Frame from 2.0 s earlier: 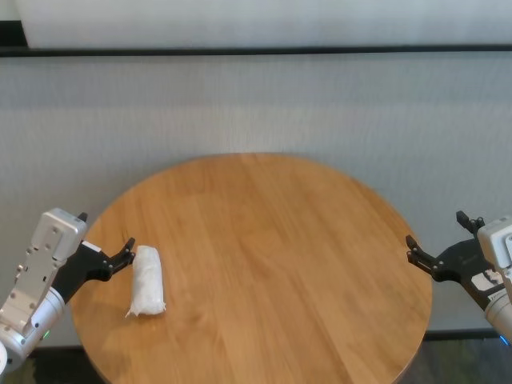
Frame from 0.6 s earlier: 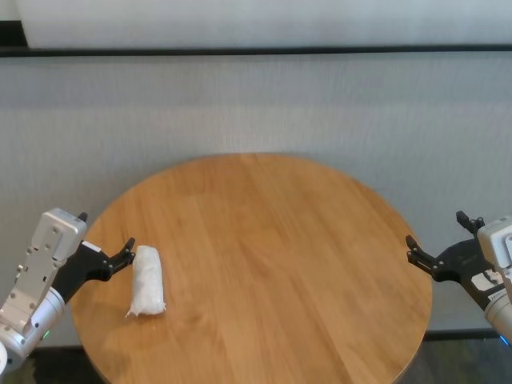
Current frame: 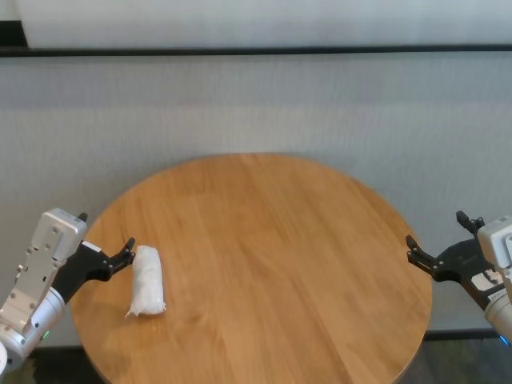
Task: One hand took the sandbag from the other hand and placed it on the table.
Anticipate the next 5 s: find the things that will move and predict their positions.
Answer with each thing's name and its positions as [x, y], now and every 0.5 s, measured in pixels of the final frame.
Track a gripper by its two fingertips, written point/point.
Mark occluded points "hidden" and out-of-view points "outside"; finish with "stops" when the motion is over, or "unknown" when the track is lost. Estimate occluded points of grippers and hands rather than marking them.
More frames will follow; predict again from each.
left gripper: [84, 214]/[132, 239] [92, 216]/[139, 242] [103, 227]/[150, 252] [102, 248]/[153, 269] [114, 271]/[165, 292] [119, 279]/[169, 297] [121, 275]/[171, 294] [123, 271]/[171, 290] [126, 269]/[174, 287] [126, 272]/[173, 291] [123, 275]/[170, 294]

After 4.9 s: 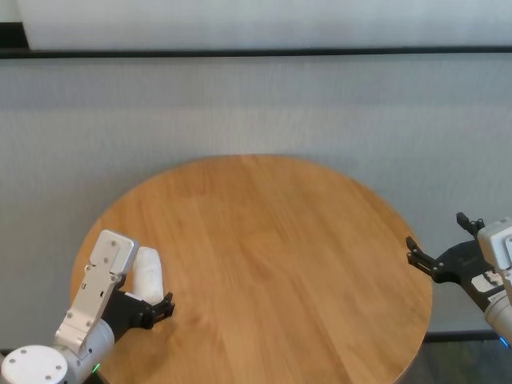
left gripper: [123, 274]/[170, 294] [122, 279]/[170, 298] [118, 281]/[166, 299] [118, 281]/[164, 299] [116, 281]/[162, 298] [115, 281]/[162, 298] [115, 282]/[162, 298] [115, 281]/[162, 298] [120, 282]/[158, 296] [125, 283]/[155, 295] [126, 283]/[156, 295]

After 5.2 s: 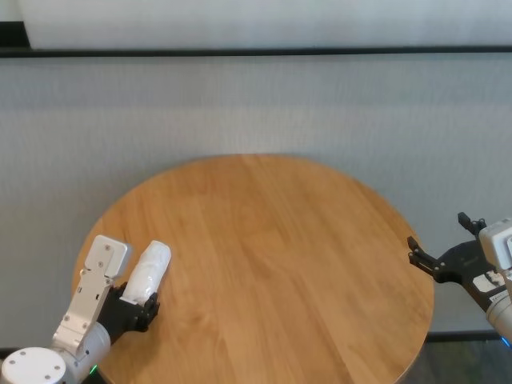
white sandbag: [147, 274] [147, 274] [159, 267] [179, 259] [220, 247] [234, 250] [241, 258] [246, 265] [246, 268] stops
left gripper: [127, 282]/[156, 294] [127, 282]/[156, 294] [138, 274]/[166, 289] [156, 264]/[181, 285] [190, 251]/[214, 280] [203, 253]/[226, 285] [210, 260]/[230, 294] [215, 265]/[234, 301] [215, 268]/[234, 303] stops
right gripper: [410, 238]/[461, 214] [410, 238]/[461, 214] [410, 236]/[461, 212] [410, 235]/[461, 211] [410, 235]/[461, 211] [410, 235]/[461, 211] [410, 235]/[461, 211] [410, 235]/[461, 211] [410, 235]/[461, 211] [407, 231]/[459, 203] [399, 226]/[453, 192]

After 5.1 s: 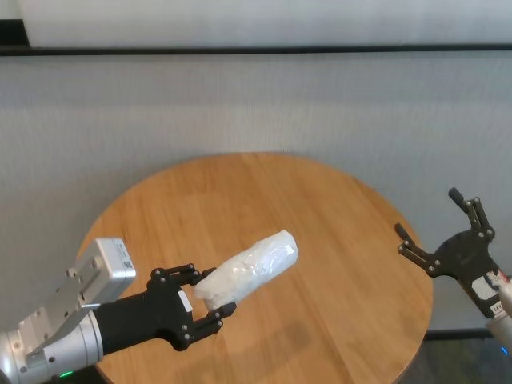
right gripper: [397, 225]/[451, 190] [369, 231]/[424, 190] [341, 247]/[387, 199] [335, 242]/[377, 190] [323, 262]/[354, 208] [313, 262]/[337, 211] [306, 273]/[324, 223] [290, 276]/[304, 227] [274, 279]/[285, 230] [268, 280]/[279, 232] [265, 281]/[276, 232]

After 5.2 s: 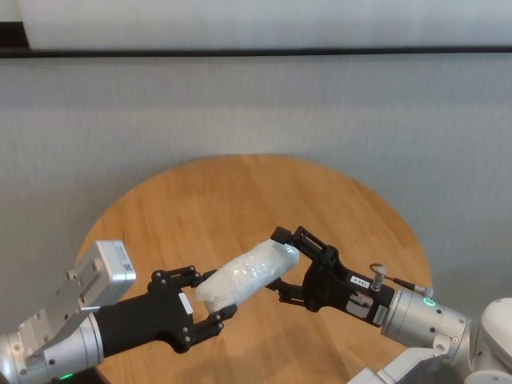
right gripper: [264, 282]/[274, 233] [261, 284]/[270, 234] [261, 283]/[270, 233] [261, 282]/[270, 231] [261, 282]/[270, 231] [261, 281]/[269, 232] [262, 276]/[268, 236] [262, 271]/[266, 241] [263, 269]/[266, 243] stops

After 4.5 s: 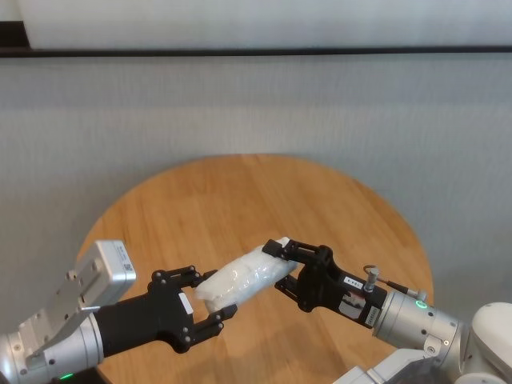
left gripper: [217, 272]/[236, 307] [217, 272]/[236, 307] [216, 272]/[235, 307] [214, 270]/[235, 310] [209, 263]/[238, 320] [210, 263]/[239, 320] [196, 242]/[227, 302] [112, 261]/[158, 304] [115, 265]/[161, 307] [136, 264]/[178, 309] [134, 266]/[174, 310]

